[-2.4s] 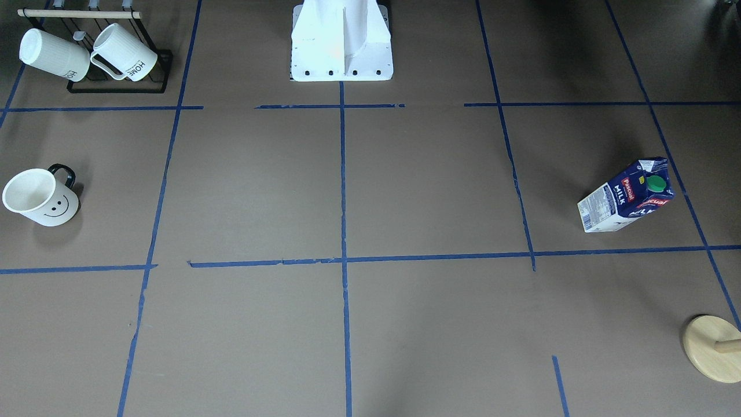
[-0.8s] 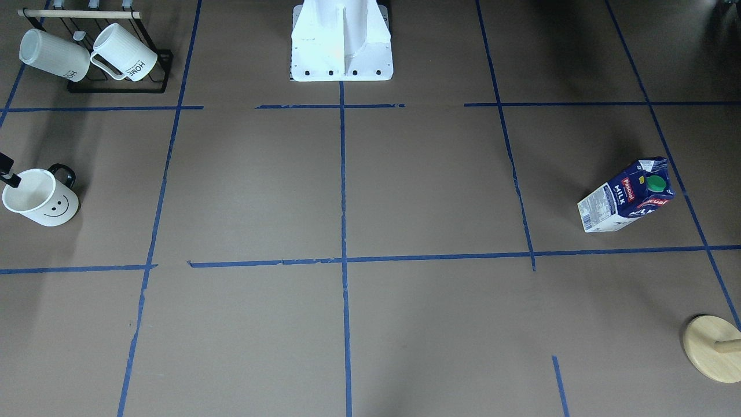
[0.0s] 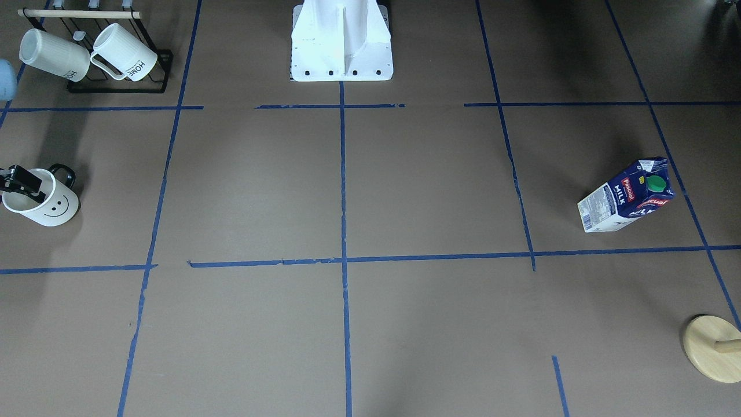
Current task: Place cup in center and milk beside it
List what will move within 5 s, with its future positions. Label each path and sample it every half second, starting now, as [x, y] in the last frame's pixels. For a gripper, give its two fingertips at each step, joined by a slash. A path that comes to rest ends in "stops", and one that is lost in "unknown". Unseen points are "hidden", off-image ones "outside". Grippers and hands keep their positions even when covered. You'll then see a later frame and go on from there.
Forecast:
white smiley mug with black handle: [42, 196] [60, 201] [77, 207] [111, 212] [206, 216] [300, 221] [310, 220] [318, 219] stops
robot's right gripper: [43, 199]/[3, 201] [36, 202]/[23, 203] [48, 206]/[46, 206] [133, 230]/[131, 231] [237, 232]/[235, 233] [292, 230]/[290, 231] [300, 226]/[298, 226] [309, 222]/[296, 225] [304, 229]/[259, 233] [182, 249]/[127, 256] [17, 239]/outside

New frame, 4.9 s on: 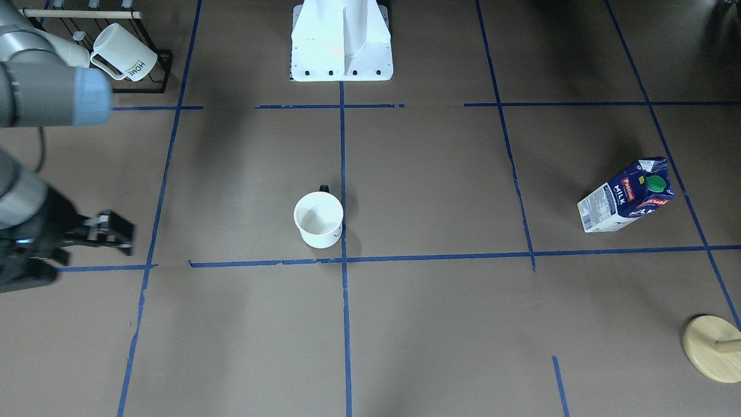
blue and white milk carton: [625, 197] [625, 197] [625, 197] [625, 197] [625, 197] [625, 197] [619, 200] [606, 207] [592, 214] [523, 214] [449, 214]
robot's left gripper: outside outside outside outside/[737, 130] [701, 156]/[656, 151] [680, 175]/[636, 174] [668, 183]/[627, 183] [648, 187]/[626, 186] [622, 198]/[602, 197] [493, 197]/[472, 198] [408, 202]/[386, 203]
robot's right gripper: [53, 246]/outside outside outside outside stops

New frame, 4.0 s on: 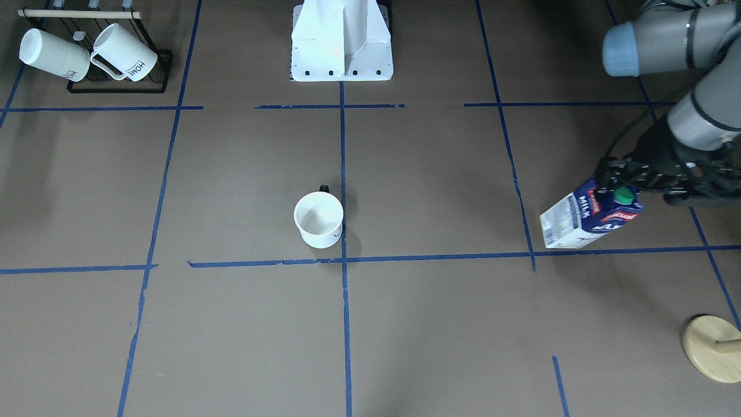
blue and white milk carton: [591, 214] [516, 214] [442, 214] [382, 213] [377, 209] stops
robot's left gripper: [616, 199]/[595, 198] [481, 196]/[460, 197] [405, 202]/[383, 203] [395, 202]/[370, 203] [389, 197]/[362, 198] [400, 189]/[352, 190] [478, 177]/[426, 172] [652, 177]/[600, 164] outside/[713, 129] outside/[731, 119] outside/[734, 117]

